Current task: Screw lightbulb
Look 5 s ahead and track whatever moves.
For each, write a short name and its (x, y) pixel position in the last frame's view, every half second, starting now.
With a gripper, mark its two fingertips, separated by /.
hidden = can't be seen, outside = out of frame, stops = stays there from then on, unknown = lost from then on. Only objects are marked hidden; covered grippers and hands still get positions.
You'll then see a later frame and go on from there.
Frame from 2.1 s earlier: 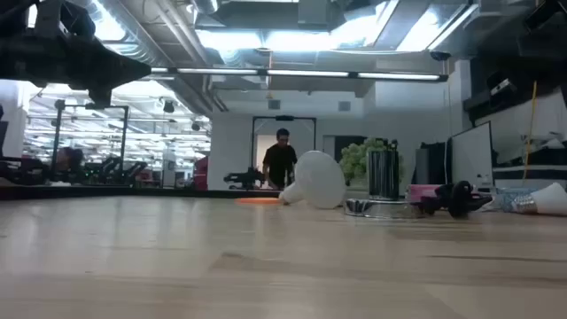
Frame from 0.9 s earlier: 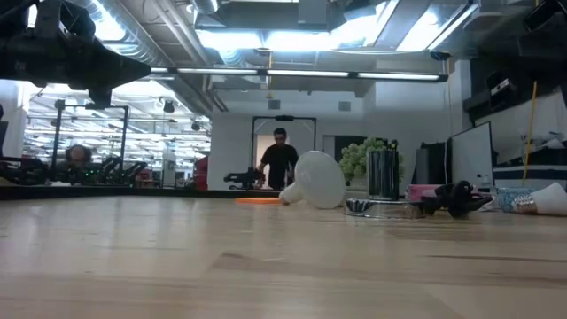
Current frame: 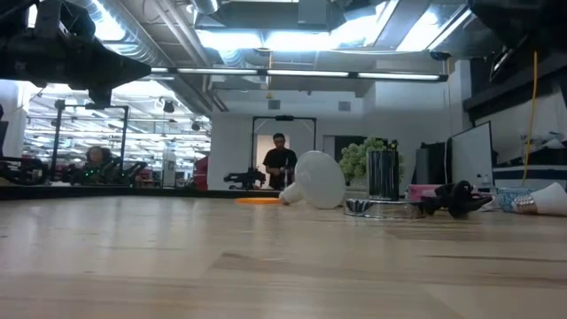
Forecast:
chrome lamp socket base: (384, 188) (384, 188) (384, 188) (384, 188) (384, 188) (384, 188) (370, 186) (359, 186) (357, 187) (354, 189) (352, 178)
robot's right gripper: (475, 4)/(473, 8) (450, 10)/(445, 22) (400, 67)/(395, 72) (364, 117)/(362, 116) (388, 139)/(386, 136) (388, 166)/(385, 159) (371, 157)/(369, 155) (362, 138)/(358, 144) (360, 148)/(360, 149) (359, 155)/(359, 156) (366, 147)/(366, 147)

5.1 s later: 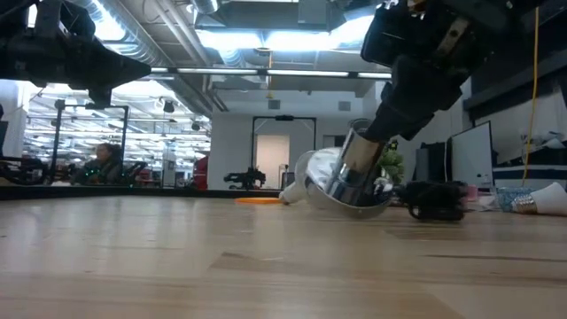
chrome lamp socket base: (352, 175) (346, 175) (342, 185) stops
robot's left gripper: (150, 72)/(150, 72) (150, 72)/(150, 71) (150, 72)/(150, 72) (150, 72)/(150, 72) (150, 71)/(150, 71) (150, 46)/(150, 46) (152, 11)/(152, 11) outside (274, 40)/(274, 40) (291, 130)/(291, 130) (297, 141)/(297, 141)
robot's right gripper: (364, 143)/(364, 144) (360, 139)/(360, 139) (347, 114)/(346, 115) (330, 80)/(329, 80) (342, 17)/(341, 17) outside (404, 20)/(404, 20) (425, 23)/(425, 23) (447, 72)/(447, 72) (423, 133)/(423, 133) (414, 148)/(414, 148)

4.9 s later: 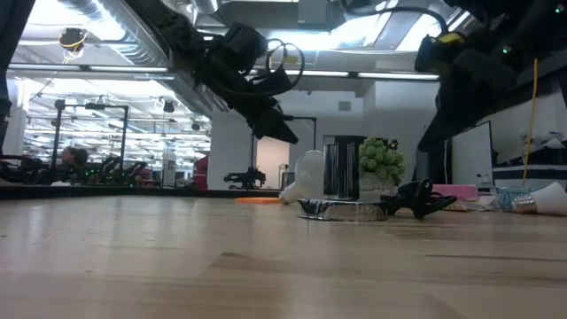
large white flood lightbulb: (315, 182) (315, 182) (315, 182) (315, 182) (315, 182) (317, 172) (320, 147) (324, 122) (330, 89) (342, 60) (347, 56)
robot's left gripper: (297, 141)/(297, 141) (285, 147)/(286, 153) (292, 163)/(287, 171) (301, 183)/(294, 192) (313, 168)/(309, 179) (323, 197)/(317, 208) (323, 196)/(321, 204) (317, 142)/(318, 146) (299, 110)/(305, 104) (316, 86)/(320, 75) (319, 98)/(324, 89)
robot's right gripper: (419, 150)/(419, 150) (408, 143)/(408, 143) (408, 142)/(408, 143) (409, 143)/(409, 143) (409, 143)/(409, 143) (409, 143)/(409, 143) (409, 143)/(409, 143) (402, 132)/(402, 132) (401, 120)/(401, 120) (382, 105)/(382, 105) (373, 97)/(373, 97)

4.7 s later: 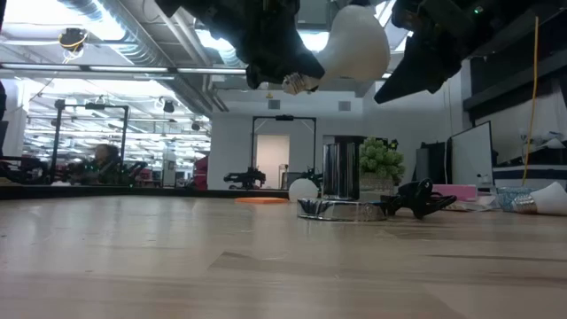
large white flood lightbulb: (347, 50) (347, 60) (347, 64) (347, 66) (348, 71) (353, 82) (356, 89) stops
robot's left gripper: (316, 86)/(321, 75) (324, 110)/(330, 101) (343, 103)/(350, 93) (346, 124)/(354, 116) (346, 125)/(353, 117) (354, 143)/(362, 138) (353, 144)/(358, 142) (353, 144)/(358, 142) (353, 144)/(358, 142) (346, 150)/(351, 150) (349, 147)/(354, 147)
robot's right gripper: (375, 100)/(375, 100) (370, 94)/(370, 94) (366, 86)/(366, 86) (368, 88)/(368, 89) (369, 89)/(369, 89) (379, 102)/(379, 102) stops

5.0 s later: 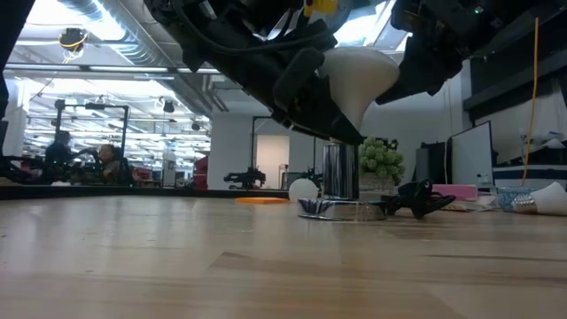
large white flood lightbulb: (354, 91) (354, 92) (353, 92) (353, 92) (354, 92) (366, 93) (451, 141) (497, 177) (448, 177) (381, 173) (357, 173)
robot's left gripper: (349, 147)/(354, 147) (348, 148)/(354, 147) (348, 147)/(353, 148) (347, 149)/(352, 149) (345, 147)/(355, 147) (344, 147)/(356, 146) (350, 140)/(364, 136) (363, 107)/(374, 100) (380, 93)/(371, 85) (337, 130)/(297, 133) (328, 137)/(290, 139)
robot's right gripper: (377, 101)/(377, 101) (372, 96)/(372, 96) (372, 94)/(372, 95) (371, 94)/(372, 95) (371, 94)/(371, 94) (370, 94)/(370, 94) (367, 90)/(367, 90) (391, 66)/(391, 66) (457, 67)/(457, 67) (426, 162)/(426, 163) (384, 160)/(384, 161)

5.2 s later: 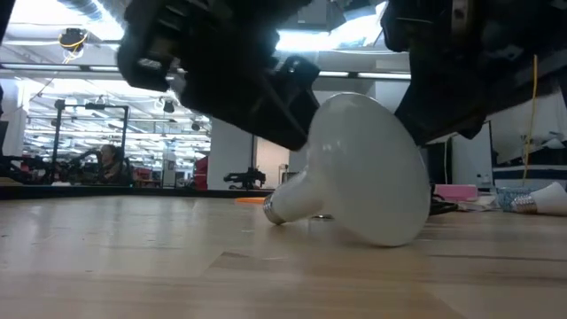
large white flood lightbulb: (357, 174) (354, 173) (363, 143) (369, 102) (368, 21) (375, 4) (391, 38) (395, 53) (400, 44) (403, 33) (404, 26)
robot's left gripper: (329, 147)/(299, 149) (318, 221)/(288, 238) (313, 204)/(300, 207) (323, 157)/(322, 146) (334, 65)/(335, 46) (355, 28)/(362, 10) (369, 80)/(377, 67) (370, 102)/(378, 91) (377, 85)/(386, 72) (384, 70)/(393, 54) (385, 68)/(394, 53)
robot's right gripper: (380, 159)/(381, 160) (381, 159)/(381, 159) (397, 158)/(397, 158) (482, 93)/(482, 93) outside (506, 5)/(506, 5) (433, 72)/(433, 73) (434, 71)/(435, 71) (448, 76)/(448, 76) (433, 62)/(433, 63) (425, 47)/(425, 47)

